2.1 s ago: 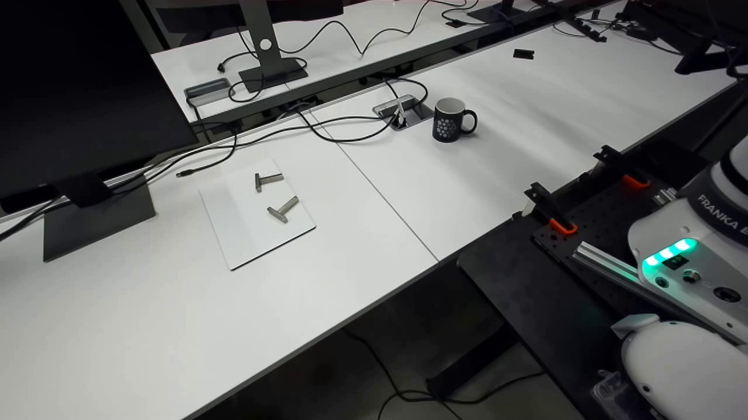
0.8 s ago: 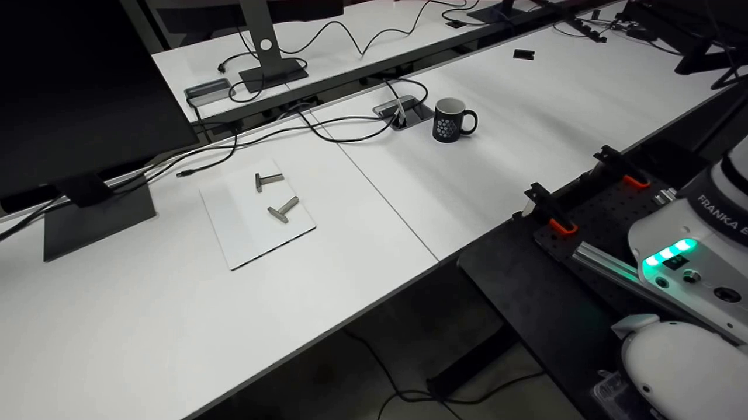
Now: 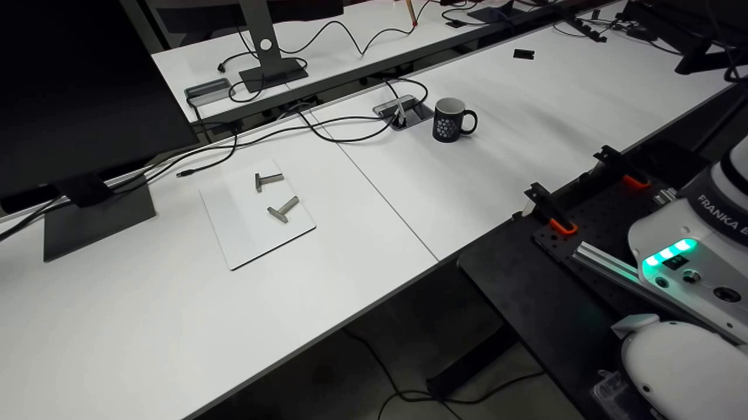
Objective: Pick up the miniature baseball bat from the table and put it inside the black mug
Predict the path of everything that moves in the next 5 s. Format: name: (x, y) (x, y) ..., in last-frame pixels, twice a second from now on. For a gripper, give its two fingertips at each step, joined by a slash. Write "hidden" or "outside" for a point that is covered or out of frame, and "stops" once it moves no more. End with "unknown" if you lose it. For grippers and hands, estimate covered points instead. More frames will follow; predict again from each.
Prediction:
miniature orange baseball bat: (410, 8) (421, 9) (438, 1) (433, 2) (429, 3) (427, 3) (427, 3) (431, 1) (434, 1) (434, 2) (424, 9)

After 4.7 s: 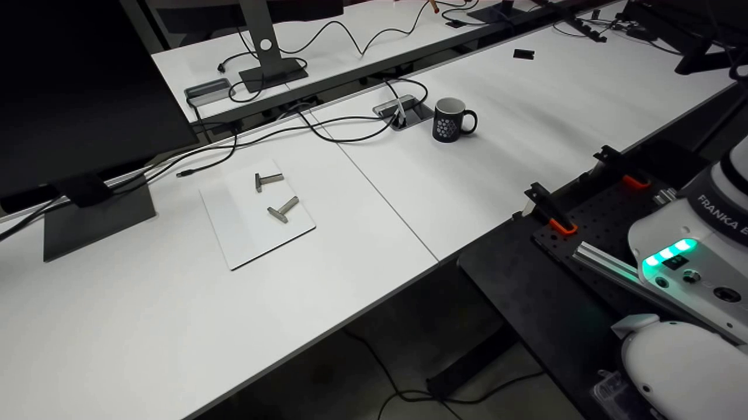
miniature orange baseball bat: (434, 3) (417, 13) (415, 21) (432, 26) hidden (415, 8) (414, 6) (414, 4) (415, 3) (410, 13) (405, 26)
gripper: outside outside outside/(400, 5) (424, 11)/(418, 17) outside/(422, 6) outside/(404, 7) outside/(403, 3) outside outside outside (387, 12)/(383, 20)

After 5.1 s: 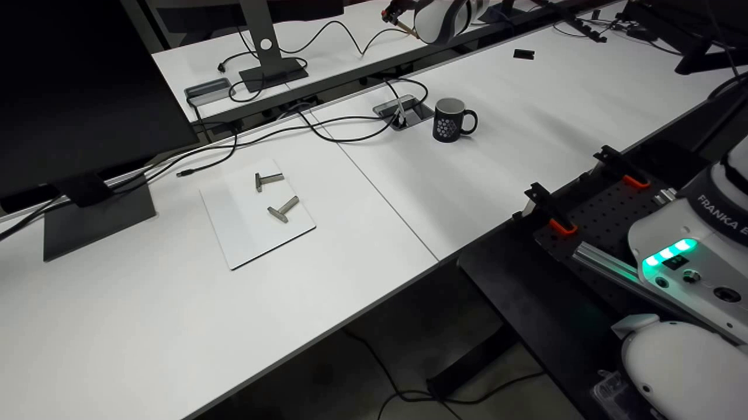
gripper: (387, 11)/(384, 20) (387, 11)/(383, 20) (387, 11)/(383, 20) (387, 11)/(383, 20) (389, 11)/(386, 20) (392, 3)/(387, 10) (389, 0)/(382, 7) (423, 6)/(414, 11) outside outside (445, 2)/(435, 7)

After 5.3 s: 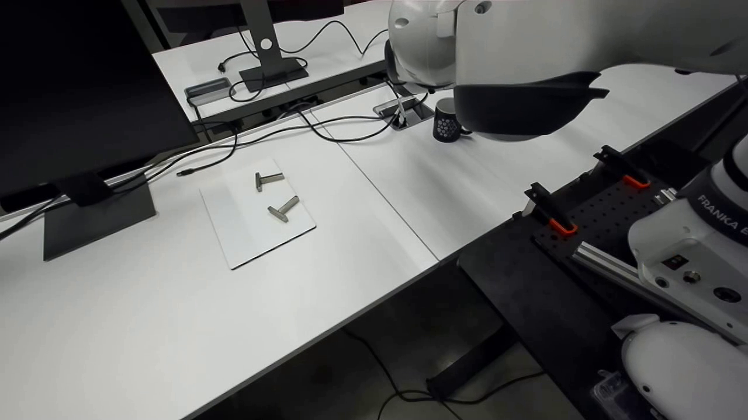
gripper: (456, 3)/(446, 8) (471, 2)/(461, 7) (470, 3)/(459, 8) outside/(467, 3) outside outside outside (438, 6)/(426, 9) (459, 21)/(447, 23) (480, 29)/(468, 31) (460, 33)/(448, 35)

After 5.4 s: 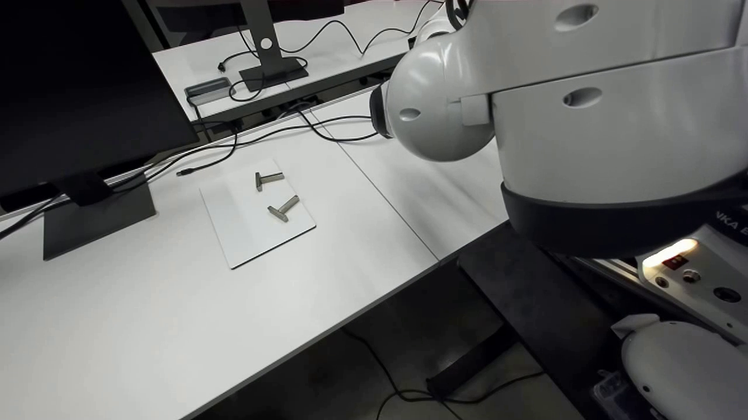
gripper: (441, 31)/(430, 35) (439, 28)/(428, 31) (441, 28)/(430, 31) (448, 30)/(437, 32) (451, 37)/(440, 40) (455, 44)/(436, 48) (463, 44)/(429, 51) (462, 43)/(428, 52) (462, 26)/(428, 41) (440, 22)/(409, 48) (418, 15)/(393, 50)

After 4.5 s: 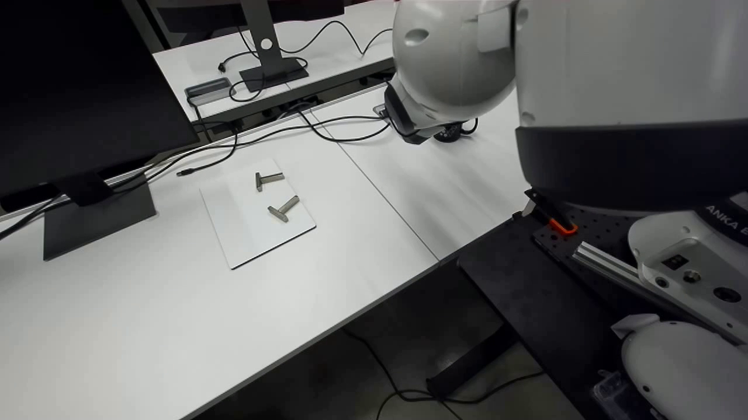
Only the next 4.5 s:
gripper: (441, 23)/(410, 48) (419, 16)/(394, 50) outside/(372, 26) outside outside outside outside outside outside outside

